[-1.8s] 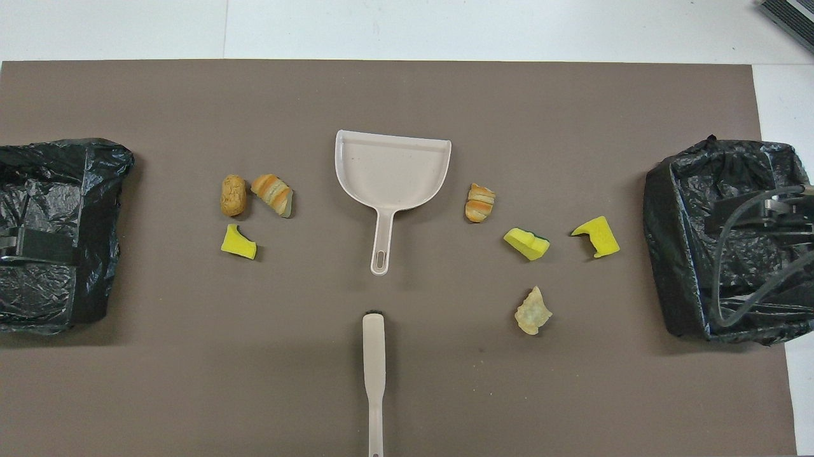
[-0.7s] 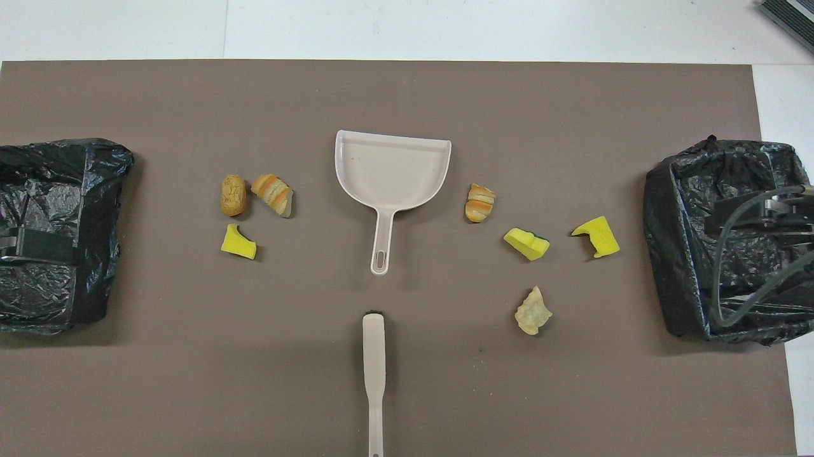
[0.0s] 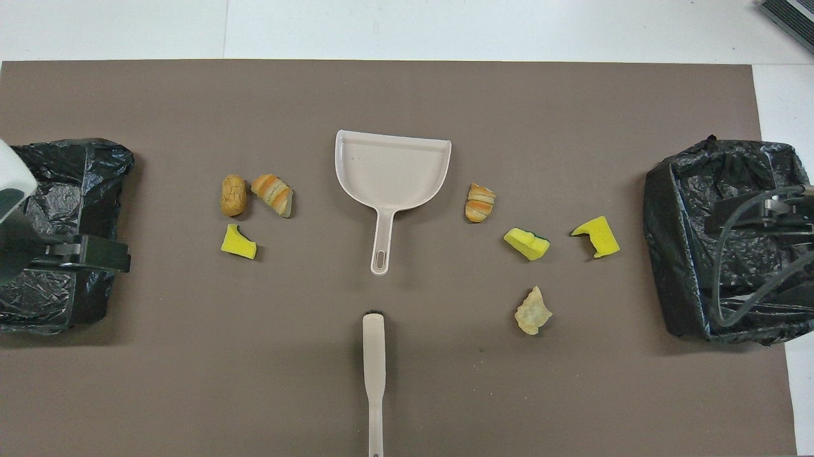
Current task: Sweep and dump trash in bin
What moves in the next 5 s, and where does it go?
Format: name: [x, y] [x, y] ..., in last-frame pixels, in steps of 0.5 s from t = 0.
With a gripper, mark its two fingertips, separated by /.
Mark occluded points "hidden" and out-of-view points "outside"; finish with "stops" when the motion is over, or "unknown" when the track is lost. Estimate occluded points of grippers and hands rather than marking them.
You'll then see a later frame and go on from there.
beige hand brush: [374, 387] [374, 387] [374, 387] [374, 387] [374, 387] [374, 387] [370, 390] [348, 389] [261, 343] [200, 311] [150, 207]
robot's left gripper: [121, 262]/[46, 262] [235, 299]/[165, 300] [322, 349]/[261, 347] [375, 388]/[324, 381] [395, 416]/[345, 408] [393, 426]/[345, 418] [375, 424]/[362, 422] [356, 432]/[342, 430] [273, 393]/[257, 390] [174, 312]/[158, 309] [128, 233]/[112, 230]
robot's right gripper: [782, 235]/[711, 225] [782, 235]/[711, 225] [778, 236]/[706, 226] [767, 234]/[697, 226] [763, 234]/[694, 228] [734, 231]/[666, 229] [659, 207]/[598, 211] [589, 193]/[534, 194] [553, 198]/[499, 197] [475, 219]/[422, 215] [413, 240]/[365, 235]

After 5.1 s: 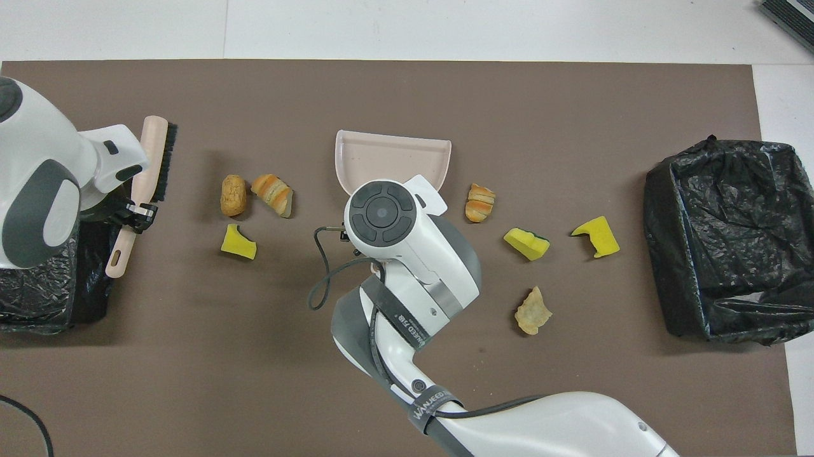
beige dustpan: [392, 178] [392, 178] [391, 178] [390, 179] [398, 172] [417, 192] [426, 203] [426, 225] [425, 237] stops
beige hand brush: [142, 192] [158, 201] [169, 205] [178, 209] [212, 231] [233, 238] [224, 230] [222, 247] [257, 259] [308, 260] [361, 276]
small brown bread roll: [233, 196] [233, 196] [233, 196] [233, 196] [252, 202] [273, 211] [279, 212] [280, 212] [297, 210] [331, 209] [389, 213]
striped croissant piece: [272, 194] [272, 194] [272, 194] [272, 194] [288, 198] [311, 202] [317, 203] [317, 203] [330, 204] [362, 208] [415, 207]
yellow sponge piece: [238, 242] [238, 242] [238, 242] [238, 242] [243, 246] [246, 248] [246, 248] [251, 246] [287, 243] [338, 243] [435, 246]
robot's left gripper: [135, 226]/[120, 224] [159, 235]/[145, 232] [168, 237]/[154, 233] [177, 244]/[164, 241] [209, 266]/[196, 264] [240, 275]/[226, 272] [184, 258]/[170, 258] [197, 282]/[184, 284] [268, 283]/[255, 285] [336, 292]/[323, 292] [367, 305]/[354, 304]
robot's right gripper: [412, 240]/[364, 235] [404, 237]/[372, 235] [400, 234]/[373, 233] [395, 234]/[379, 233] [418, 230]/[401, 234] [478, 229]/[465, 241] [500, 224]/[495, 240] [490, 224]/[489, 240] stops

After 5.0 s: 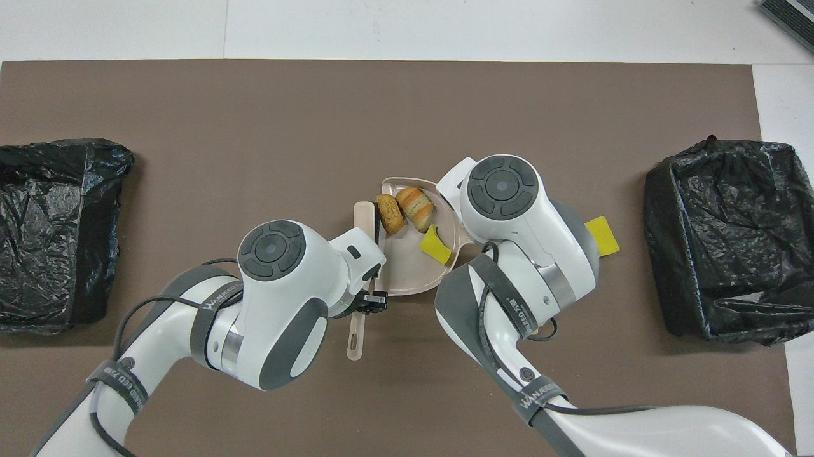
beige hand brush: [361, 277] [313, 246] [276, 254] [246, 262] [291, 259] [330, 256] [338, 260] [338, 273] [293, 268] [299, 330] [355, 372]
small brown bread roll: [389, 213] [389, 213] [389, 213] [389, 213] [389, 213] [389, 213] [392, 217] [408, 236] stops
robot's left gripper: [367, 305]/[354, 304] [317, 277]/[303, 277] [246, 265]/[232, 264] [244, 304]/[230, 302] [296, 289]/[283, 286] [332, 287]/[321, 283] [356, 316]/[345, 309] [336, 305]/[323, 300] [290, 298]/[275, 296] [300, 363]/[284, 362] [370, 410]/[356, 410]

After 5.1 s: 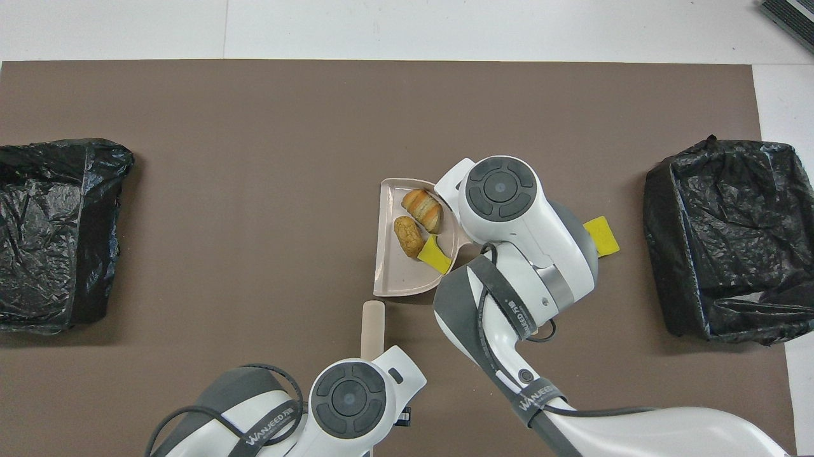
beige dustpan: [425, 237] [446, 228] [468, 218] [520, 199] [582, 187] [661, 189] [763, 215] [799, 223] [813, 230] hidden hidden
beige hand brush: [370, 383] [378, 385] [385, 386] [394, 376] [399, 369] stops
small brown bread roll: [408, 236] [430, 227] [452, 217] [505, 199] [564, 187] [641, 189] [714, 218] [704, 230] [703, 232] [715, 231] [715, 231]
striped croissant piece: [424, 209] [444, 199] [464, 188] [515, 168] [576, 155] [651, 157] [727, 183] [728, 189] [729, 193] [738, 198] [738, 198]
yellow sponge piece: [434, 255] [457, 246] [481, 236] [537, 218] [599, 207] [678, 210] [762, 235] [763, 243] [772, 248] [790, 254] [790, 254]
robot's left gripper: [375, 414]/[361, 414] [389, 421]/[375, 421] [393, 422]/[379, 422] [405, 408]/[391, 409] [409, 401]/[396, 402] [412, 399]/[398, 400] [416, 392]/[396, 394] [404, 364]/[355, 370] [342, 301]/[294, 315] [254, 277]/[202, 282] [181, 272]/[125, 272]
robot's right gripper: [489, 225]/[489, 242] [497, 220]/[497, 237] [542, 199]/[543, 216] [601, 177]/[603, 195] [705, 158]/[707, 176] [811, 171]/outside outside outside outside outside outside

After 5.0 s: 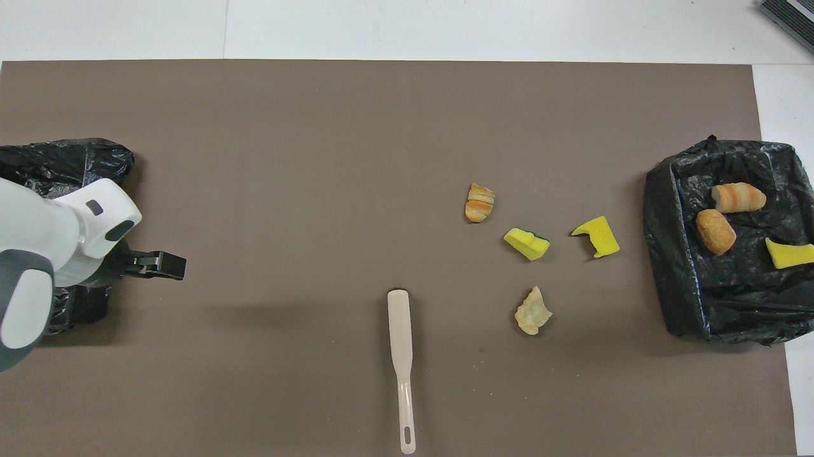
beige dustpan: hidden [813, 221] [794, 217] [750, 200] [680, 181] [584, 175] [481, 180] [418, 180] [407, 175] stops
robot's left gripper: [182, 272]/[126, 272] [138, 267]/[76, 267] [93, 274]/[20, 272] [100, 273]/[28, 271] [86, 270]/[13, 270] stops
robot's right gripper: outside outside outside outside [768, 222]/[751, 237] [636, 235]/[618, 243] [486, 240]/[469, 242] [425, 231]/[409, 231] [424, 223]/[389, 223] [493, 200]/[439, 205] [522, 239]/[466, 246]

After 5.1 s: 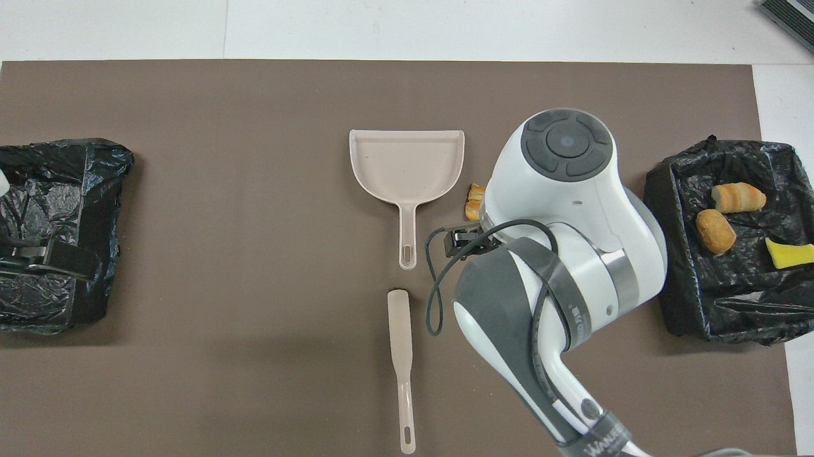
beige hand brush: [402, 366] [402, 366] [402, 366] [402, 366] [406, 367] [406, 367] [494, 327] [561, 305] [598, 294] [617, 270] [635, 250]
robot's left gripper: [86, 270]/[13, 270] [86, 270]/[13, 270] [86, 270]/[13, 270] [86, 270]/[13, 270] [91, 255]/[18, 253] [143, 193]/[72, 190] [246, 169]/[184, 167] [381, 193]/[330, 184] [419, 222]/[371, 211] [431, 234]/[384, 227] [421, 245]/[399, 243]
robot's right gripper: [519, 249]/[463, 255] [475, 328]/[421, 333] [436, 379]/[386, 381] [427, 398]/[385, 399] [415, 406]/[401, 406] [430, 407]/[415, 406] [501, 371]/[486, 370] [568, 341]/[552, 338] [603, 329]/[587, 327] [617, 307]/[602, 308] [650, 284]/[635, 285]

